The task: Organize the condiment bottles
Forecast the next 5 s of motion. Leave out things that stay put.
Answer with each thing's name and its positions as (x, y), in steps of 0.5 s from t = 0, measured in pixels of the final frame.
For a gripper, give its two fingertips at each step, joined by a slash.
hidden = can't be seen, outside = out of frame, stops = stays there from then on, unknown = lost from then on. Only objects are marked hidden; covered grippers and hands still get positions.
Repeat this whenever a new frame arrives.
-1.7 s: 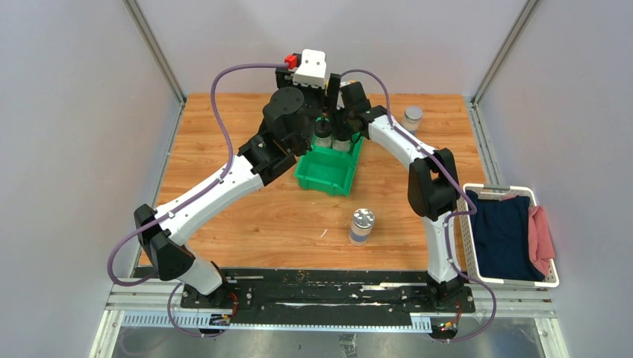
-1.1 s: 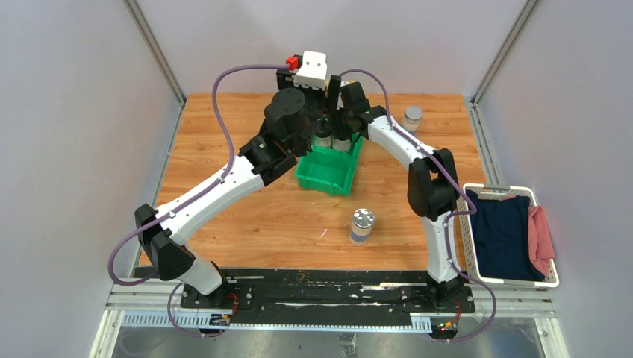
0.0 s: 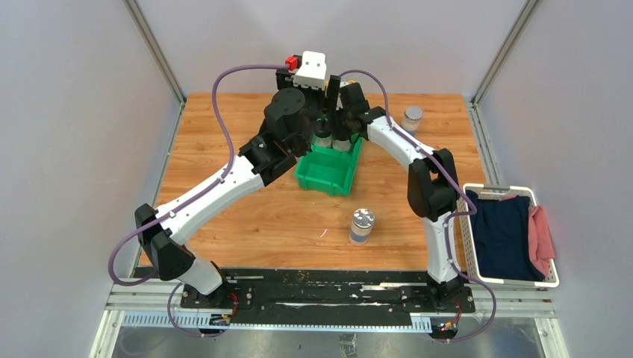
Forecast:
silver-lid shaker with blue label: (412, 119) (412, 119) (412, 119) (412, 119) (412, 119) hidden hidden hidden hidden (405, 133) (405, 133)
robot's left gripper: (298, 74)/(329, 79) (299, 75)/(330, 80) (299, 75)/(331, 80) (297, 75)/(333, 80) (297, 75)/(333, 80) (296, 76)/(332, 82) (282, 71)/(321, 75) (279, 82)/(317, 90) (303, 100)/(336, 114) (306, 100)/(339, 113) (310, 101)/(343, 115)
robot's right gripper: (335, 133)/(350, 127) (336, 134)/(351, 128) (338, 133)/(353, 128) (337, 135)/(355, 129) (335, 137)/(356, 130) (336, 135)/(356, 127) (337, 116)/(360, 108) (372, 110)/(398, 104) (408, 116)/(435, 117) (406, 120)/(433, 122) (401, 115)/(428, 117)

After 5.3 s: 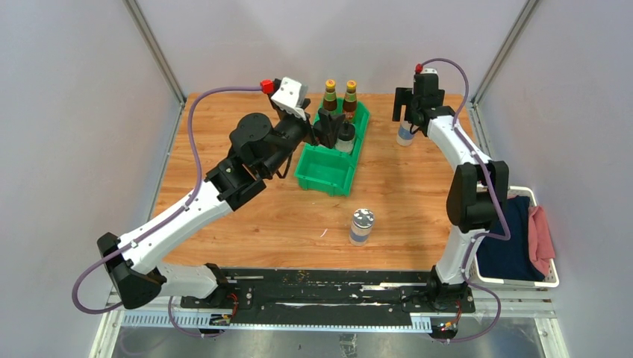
silver-lid shaker with blue label: (405, 133) (405, 133) (405, 133) (405, 133) (405, 133) (405, 133) (406, 133) (407, 133) (405, 139) (402, 147) (397, 155)
robot's left gripper: (311, 99)/(344, 113) (313, 99)/(346, 114) (314, 98)/(347, 113) (314, 98)/(347, 112) (314, 98)/(347, 112) (314, 99)/(346, 113) (306, 98)/(339, 110) (299, 98)/(333, 108) (296, 101)/(330, 110) (290, 110)/(322, 119) (284, 121)/(315, 129)
robot's right gripper: (400, 114)/(427, 116) (402, 114)/(428, 116) (401, 114)/(425, 116) (404, 114)/(421, 115) (405, 114)/(421, 115) (405, 114)/(421, 115) (405, 115)/(422, 116) (406, 116)/(423, 117) (407, 120)/(424, 121) (403, 128)/(420, 129) (393, 139)/(411, 138)

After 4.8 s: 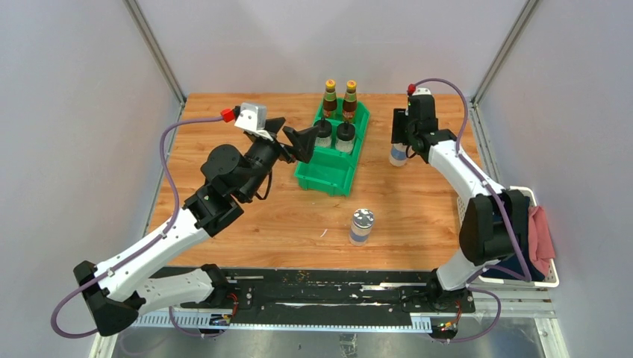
silver-lid shaker with blue label: (399, 152) (393, 160) (386, 165) (374, 163) (364, 160) (348, 161) (338, 161) (331, 160) (325, 160) (319, 159) (316, 161)
robot's left gripper: (286, 117)/(317, 125) (284, 126)/(314, 134) (279, 123)/(308, 137) (267, 91)/(301, 114) (285, 62)/(322, 88) (274, 47)/(315, 74) (257, 40)/(297, 54) (238, 48)/(270, 48) (239, 75)/(268, 73) stops
robot's right gripper: (396, 134)/(414, 134) (390, 143)/(409, 142) (381, 151)/(400, 148) (368, 151)/(386, 146) (355, 148)/(373, 141) (337, 151)/(354, 142) (325, 151)/(340, 141) (319, 152)/(334, 141) (312, 152)/(326, 141) (307, 151)/(321, 139) (304, 152)/(319, 141)

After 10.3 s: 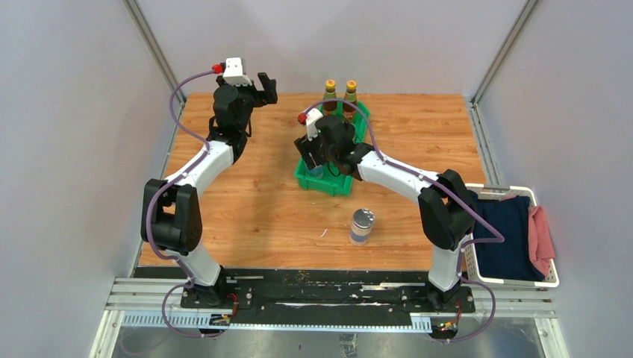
robot's left gripper: (247, 82)/(273, 80) (247, 82)/(273, 80) (247, 82)/(274, 80) (242, 71)/(270, 69) (257, 98)/(285, 98) (284, 132)/(311, 143) (324, 184)/(346, 208) (334, 207)/(349, 237) (347, 223)/(361, 252) (348, 209)/(367, 235) (353, 208)/(372, 235)
robot's right gripper: (303, 157)/(319, 146) (302, 158)/(321, 144) (301, 153)/(321, 139) (306, 138)/(329, 123) (328, 165)/(353, 148) (368, 154)/(400, 145) (407, 136)/(441, 140) (402, 137)/(436, 139) (400, 135)/(433, 137) stops

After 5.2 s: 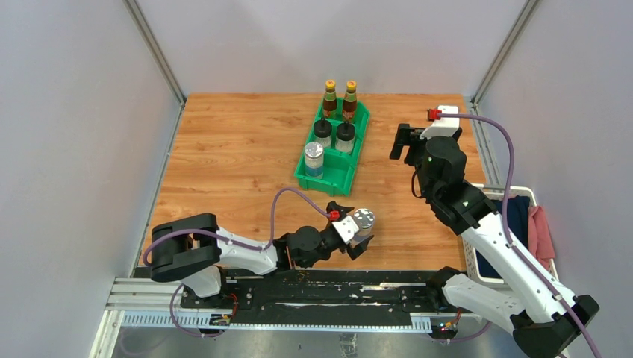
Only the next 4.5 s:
silver-lid shaker with blue label: (362, 226) (362, 226) (362, 225) (363, 225) (363, 223) (360, 220) (357, 217) (356, 194) (351, 170) (346, 161)
robot's left gripper: (355, 207)/(374, 234) (358, 204)/(376, 231) (358, 204)/(375, 230) (359, 203)/(376, 229) (365, 207)/(376, 223) (365, 208)/(375, 224) (359, 202)/(369, 220) (353, 182)/(364, 199) (352, 151)/(364, 167) (348, 141)/(360, 154)
robot's right gripper: (398, 134)/(431, 136) (397, 134)/(430, 136) (398, 133)/(430, 135) (397, 134)/(430, 136) (397, 135)/(429, 137) (397, 136)/(429, 138) (398, 136)/(429, 138) (397, 134)/(428, 136) (394, 130)/(424, 132) (402, 114)/(430, 120)

